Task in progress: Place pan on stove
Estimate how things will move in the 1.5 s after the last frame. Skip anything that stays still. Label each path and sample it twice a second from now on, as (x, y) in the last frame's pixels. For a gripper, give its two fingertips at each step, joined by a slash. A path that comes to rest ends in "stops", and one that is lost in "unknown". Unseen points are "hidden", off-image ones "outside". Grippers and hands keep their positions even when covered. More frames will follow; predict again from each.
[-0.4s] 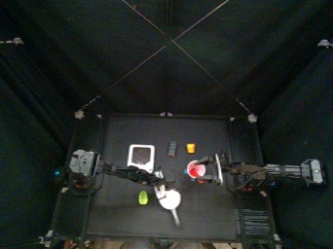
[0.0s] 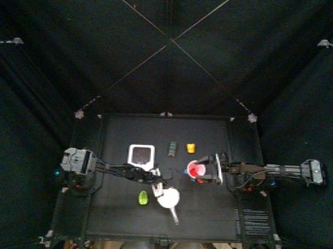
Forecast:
small white pan: (169, 201) (153, 178) (148, 166) (144, 158)
robot's left gripper: (171, 186)/(171, 188) (153, 165)/(153, 166) (141, 149)/(141, 150) (139, 148)/(142, 151)

